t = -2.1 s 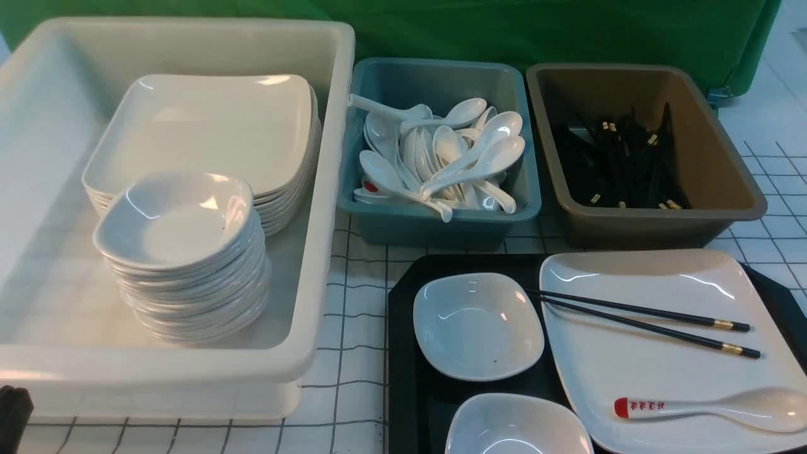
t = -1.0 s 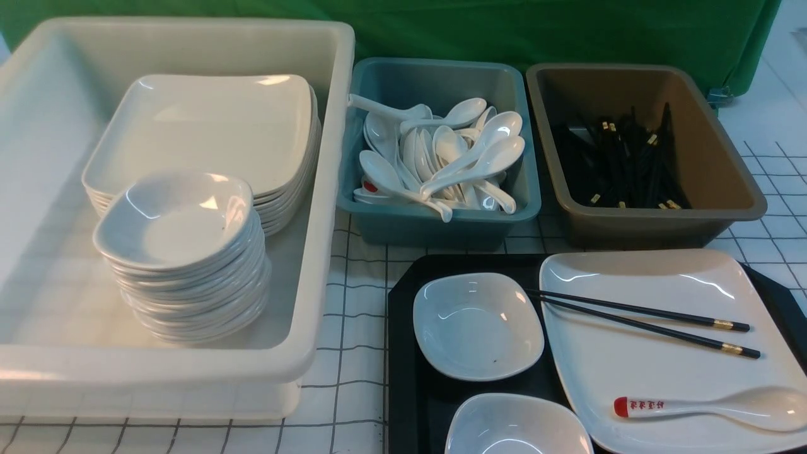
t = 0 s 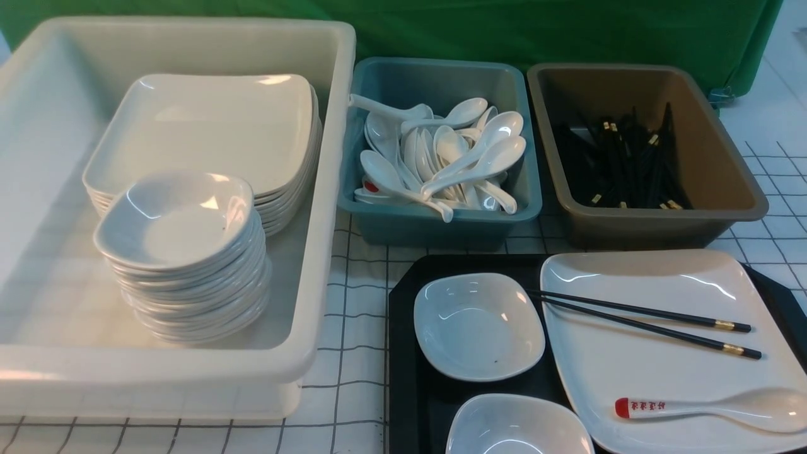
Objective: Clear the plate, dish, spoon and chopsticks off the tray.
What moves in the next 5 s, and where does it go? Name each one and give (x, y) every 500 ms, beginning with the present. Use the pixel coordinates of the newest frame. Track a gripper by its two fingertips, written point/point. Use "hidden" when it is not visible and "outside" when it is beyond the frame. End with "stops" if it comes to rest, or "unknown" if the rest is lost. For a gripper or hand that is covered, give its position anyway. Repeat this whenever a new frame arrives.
pair of black chopsticks: (648, 319) (648, 319) (648, 319) (649, 321) (652, 328) (656, 334) (681, 329) (692, 248) (674, 134) (651, 105) (627, 164)
white spoon with red tip: (721, 409) (721, 409) (721, 409) (720, 409) (716, 413) (712, 416) stops
robot's left gripper: outside (186, 259)/(187, 259) (401, 294)/(401, 294) (445, 292)/(445, 293) (449, 297)/(450, 297) (450, 296)/(451, 297) (463, 275)/(463, 275) (508, 117)/(509, 118) (501, 95)/(502, 96) (500, 82)/(501, 83) (488, 176)/(489, 177)
robot's right gripper: outside (783, 338)/(783, 338) (679, 286)/(691, 278) (624, 334)/(654, 298) (613, 341)/(639, 305) (625, 327)/(630, 320) (650, 311)/(655, 303) (661, 276)/(666, 267) (667, 53)/(677, 46) (630, 82)/(643, 75) (677, 86)/(701, 76)

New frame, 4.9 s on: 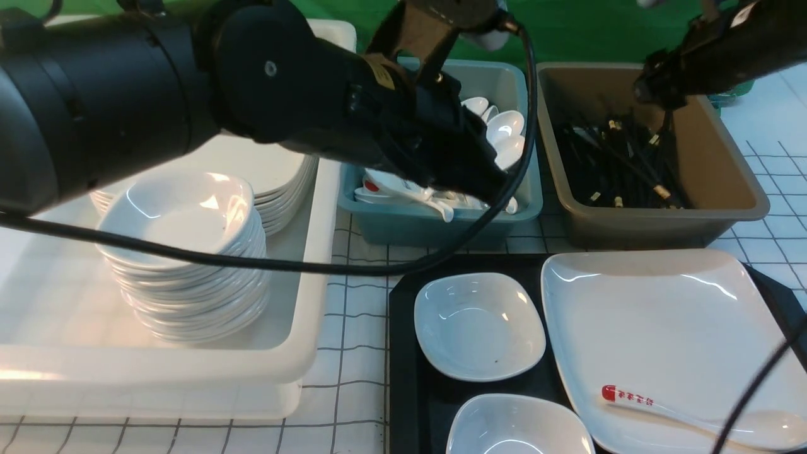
white spoon with red tip: (709, 420) (709, 420) (709, 420) (709, 420) (709, 420) (724, 333) (540, 66) (456, 98) (446, 129) stops
robot's left gripper: (489, 159)/(490, 160) (584, 310)/(584, 311) (666, 370)/(668, 374) (639, 359)/(660, 410) (626, 370)/(642, 417) (643, 349)/(647, 356) (481, 117)/(488, 120) (417, 146)/(426, 148) (402, 140)/(433, 147) (477, 362)/(477, 363) (460, 391)/(501, 417)
robot's right gripper: (644, 92)/(682, 76) outside outside outside outside outside outside (736, 106)/(738, 106) (730, 118)/(732, 118) (752, 222)/(752, 222) (799, 337)/(800, 336)

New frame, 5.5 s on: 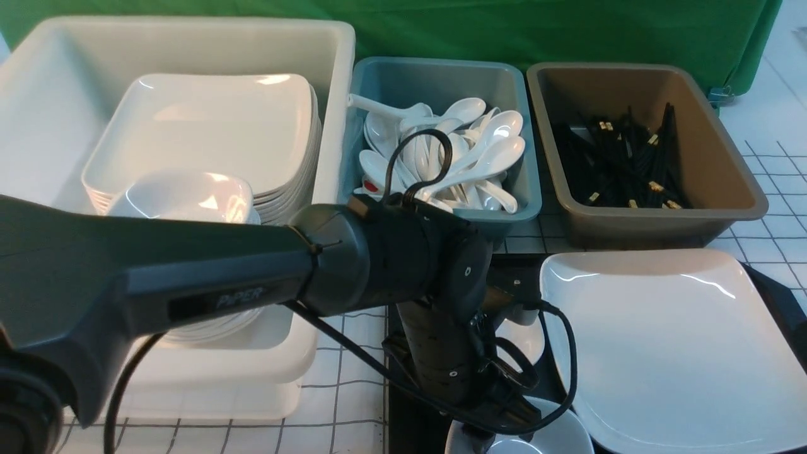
small white dish: (520, 441) (522, 406) (264, 135) (230, 165) (196, 196) (175, 214) stops
small white dish: (479, 325) (479, 325) (479, 325) (479, 325) (479, 325) (479, 325) (480, 313) (480, 283) (481, 252) (330, 45) (161, 164)
robot's left gripper: (452, 419)/(492, 443) (486, 357)/(489, 359) (204, 105)/(207, 105) (98, 173)/(101, 172) (20, 125)/(73, 117) (339, 129)/(341, 130) (490, 327)/(512, 378) (489, 348)/(504, 391) (502, 342)/(503, 346) (371, 28)/(373, 30) (201, 148)/(203, 149)
robot's right gripper: (806, 346)/(806, 345) (770, 336)/(770, 336) (719, 146)/(719, 145) (446, 227)/(446, 226) (505, 201)/(505, 200) (784, 203)/(784, 202) outside outside outside (738, 75)/(739, 74) (457, 120)/(458, 119)

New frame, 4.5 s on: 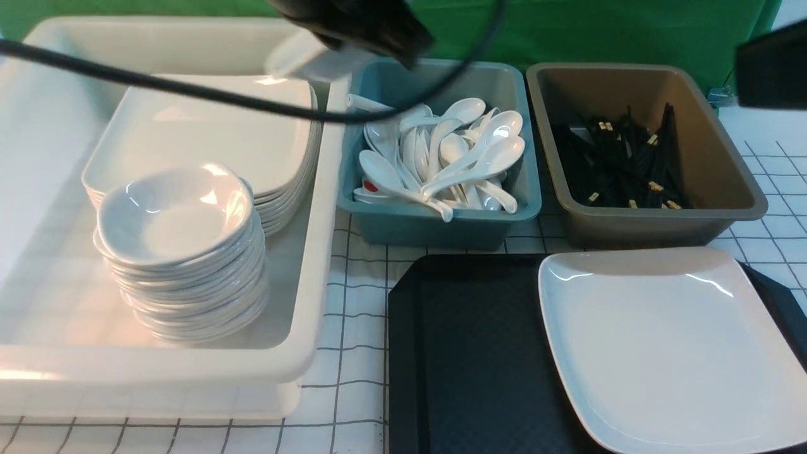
small white dish: (330, 45) (161, 164) (169, 209) stops
large white square plate: (676, 351) (676, 351) (676, 351) (676, 351) (676, 351) (676, 351) (683, 359) (646, 339) (539, 241) (386, 91) (271, 34)
robot's left gripper: (371, 28)/(373, 30) (201, 148)/(203, 149) (205, 170)/(252, 185) (490, 179)/(495, 180) (546, 267)/(578, 278) (538, 268)/(580, 282) (560, 281)/(575, 284) (573, 241)/(577, 243) (576, 122)/(579, 123) outside outside
robot's right gripper: (738, 75)/(739, 74) (457, 120)/(458, 119) (489, 89)/(490, 88) outside outside outside outside outside outside (801, 160)/(801, 160) (555, 80)/(555, 80)

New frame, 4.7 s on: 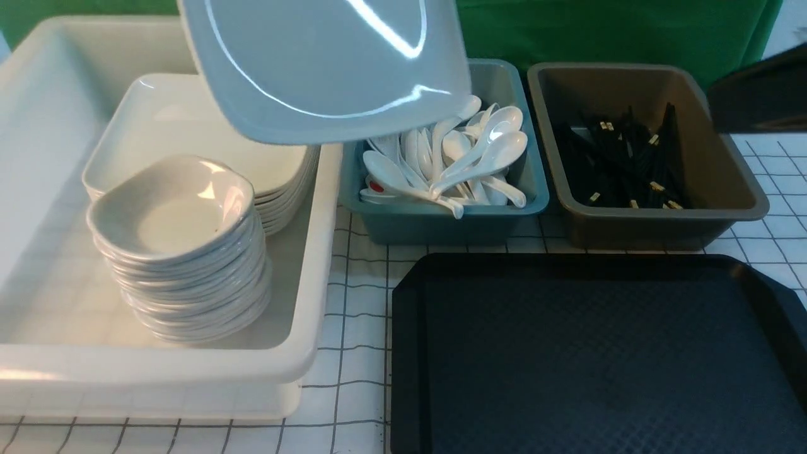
large white square plate: (325, 32) (234, 35) (163, 47) (175, 91) (191, 114) (200, 129) stops
robot's left gripper: outside outside outside (57, 1)/(59, 1) outside (82, 31)/(85, 31) (87, 132)/(87, 132) (104, 205)/(105, 205) (77, 180)/(78, 180) (82, 52)/(83, 52) (167, 111)/(168, 112)
robot's right gripper: (717, 108)/(717, 108) (468, 115)/(468, 115) (445, 132)/(446, 132) (444, 129)/(445, 129) (444, 129)/(445, 129) (450, 103)/(451, 103) (470, 86)/(471, 86) (479, 111)/(480, 111) (473, 115)/(474, 114) (512, 0)/outside outside

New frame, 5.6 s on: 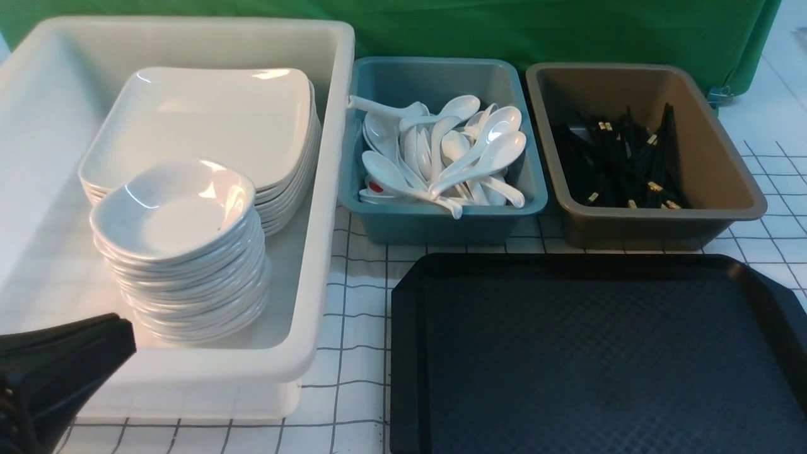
robot's left gripper: (122, 330)/(123, 331) (111, 304)/(112, 304) (110, 304)/(111, 305) outside/(1, 360) (19, 405)/(21, 405) stops

